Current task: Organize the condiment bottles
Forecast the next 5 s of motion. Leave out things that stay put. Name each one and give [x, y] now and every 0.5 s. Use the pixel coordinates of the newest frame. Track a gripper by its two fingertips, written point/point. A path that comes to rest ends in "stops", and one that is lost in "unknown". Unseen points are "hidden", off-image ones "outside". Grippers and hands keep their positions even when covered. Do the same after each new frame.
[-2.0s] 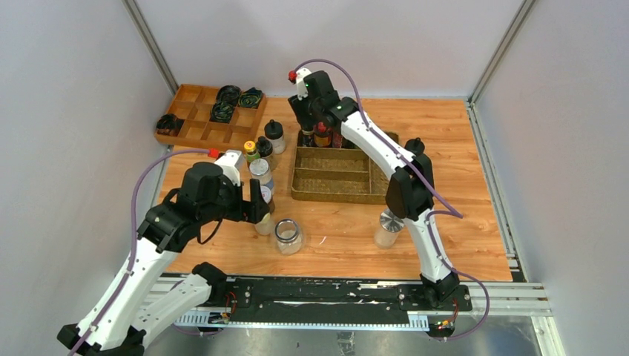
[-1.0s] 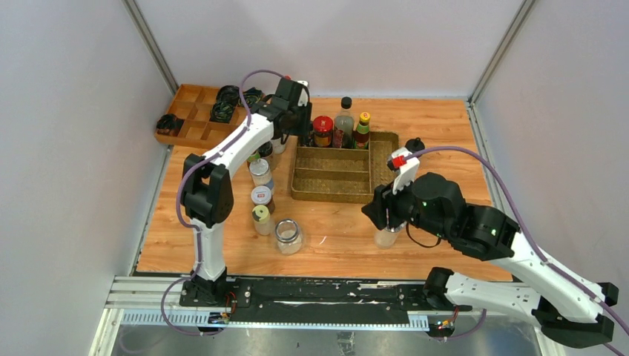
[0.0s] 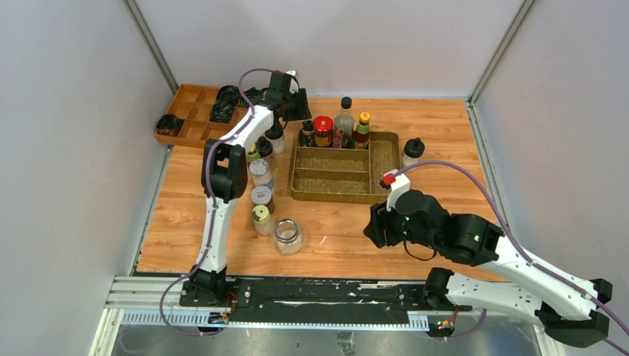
robot's left gripper: [299, 118]/[311, 116] [302, 124]/[313, 122] [300, 127]/[310, 125] [301, 131]/[310, 130] [301, 134]/[312, 133] [287, 106]/[311, 105] [255, 160]/[282, 162] [247, 169]/[275, 172] [247, 173]/[275, 177] stops
robot's right gripper: [365, 230]/[378, 223] [363, 232]/[376, 225] [366, 233]/[378, 227] [366, 235]/[378, 228] [368, 237]/[380, 230] [368, 232]/[385, 223] [406, 146]/[434, 148] [413, 160]/[439, 164] [402, 158]/[426, 162] [406, 143]/[427, 147] [408, 143]/[425, 145]

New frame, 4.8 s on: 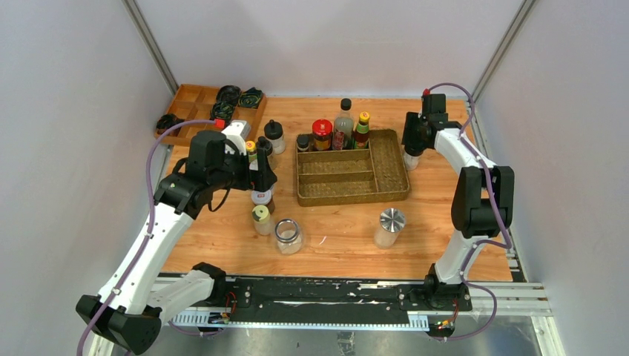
white shaker with black lid: [413, 151] [418, 142] [382, 141] stops
glass jar with silver lid: [388, 228] [388, 228] [388, 228] [388, 228] [388, 228] [388, 228] [388, 228] [388, 228] [388, 225] [393, 202] [394, 148]
robot's right gripper: [406, 142]/[424, 144] [416, 125]/[436, 127] [375, 130]/[393, 128] [374, 127]/[391, 125] [376, 127]/[393, 124] [375, 125]/[399, 123] [394, 135]/[424, 134] [380, 221]/[408, 216] [378, 219]/[400, 216] [384, 172]/[410, 168] [388, 135]/[412, 134]

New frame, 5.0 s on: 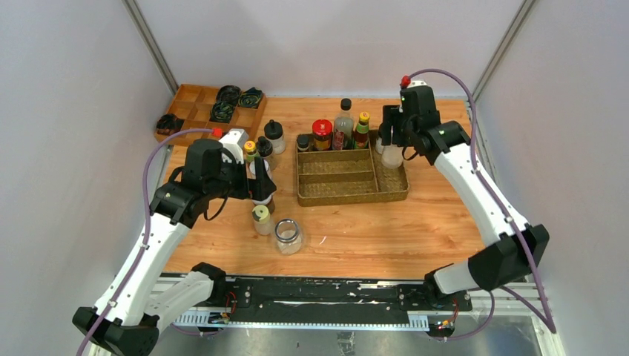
white shaker with black lid: [275, 137] [275, 137] [275, 137] [275, 137] [275, 137] [275, 137] [275, 137] [275, 137] [275, 137] [275, 136] [274, 120]
robot's left gripper: [249, 183]/[276, 187] [249, 183]/[276, 187] [250, 183]/[276, 187] [250, 183]/[277, 187] [247, 180]/[275, 184] [243, 161]/[272, 164] [258, 117]/[286, 121] [260, 120]/[286, 124] [262, 131]/[285, 133] [266, 131]/[284, 132] [264, 118]/[283, 119]
robot's right gripper: [387, 135]/[411, 135] [382, 129]/[403, 130] [382, 138]/[402, 138] [381, 137]/[402, 137] [390, 128]/[420, 129] [357, 205]/[381, 192] [359, 225]/[383, 212] [367, 231]/[390, 218] [367, 233]/[391, 221] stops

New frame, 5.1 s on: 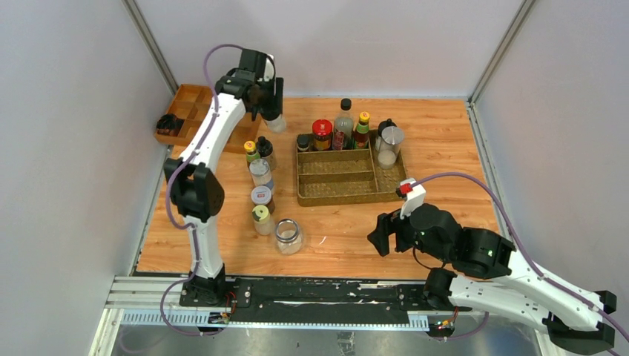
white shaker with black lid: [274, 117] [295, 122] [346, 154] [360, 152] [361, 154] stops
robot's left gripper: [262, 110]/[281, 111] [293, 130]/[313, 136] [340, 143]/[359, 151] [352, 143]/[370, 151] [354, 150]/[371, 159] [350, 149]/[373, 160] [336, 119]/[364, 131] [277, 169]/[306, 177] [247, 153]/[277, 152] [241, 150]/[269, 148] [245, 148]/[263, 146]
robot's right gripper: [369, 235]/[392, 224] [382, 228]/[405, 218] [395, 228]/[416, 220] [392, 234]/[412, 226] [390, 237]/[411, 229] [386, 238]/[408, 230] [387, 239]/[408, 230] [391, 236]/[414, 227] [386, 238]/[408, 229] stops

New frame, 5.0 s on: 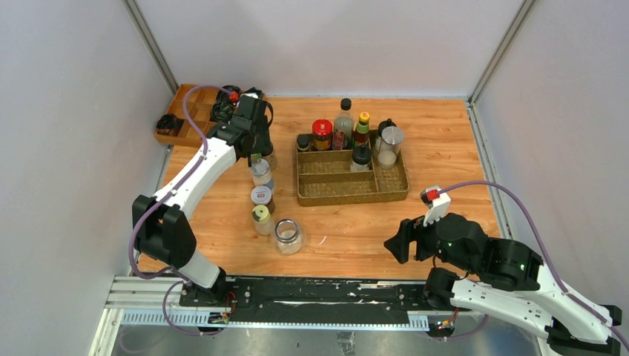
yellow-capped sauce bottle: [254, 158] [253, 157] [253, 153] [261, 142] [287, 141] [313, 141] [334, 144] [340, 152] stops
robot's left gripper: [245, 148]/[263, 146] [245, 149]/[257, 148] [244, 147]/[255, 145] [248, 129]/[260, 127] [276, 120]/[288, 121] [311, 117]/[323, 120] [331, 126]/[342, 129] [338, 140]/[348, 144] [340, 137]/[355, 143] [320, 124]/[347, 133] [243, 135]/[270, 132]

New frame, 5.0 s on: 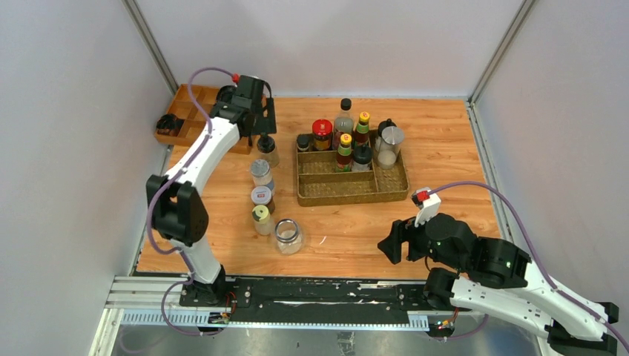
brown spice shaker with black lid: [267, 151] [268, 151] [270, 148] [279, 146] [304, 145] [317, 156] [317, 157] [319, 158] [322, 160] stops
robot's left gripper: [242, 131]/[269, 129] [253, 154]/[278, 152] [258, 148]/[276, 146] [261, 122]/[280, 121] [288, 133]/[309, 137] [306, 149]/[326, 154] [312, 147]/[330, 152] [313, 149]/[331, 153] [313, 159]/[331, 163] [319, 158]/[337, 163] [323, 154]/[345, 160]

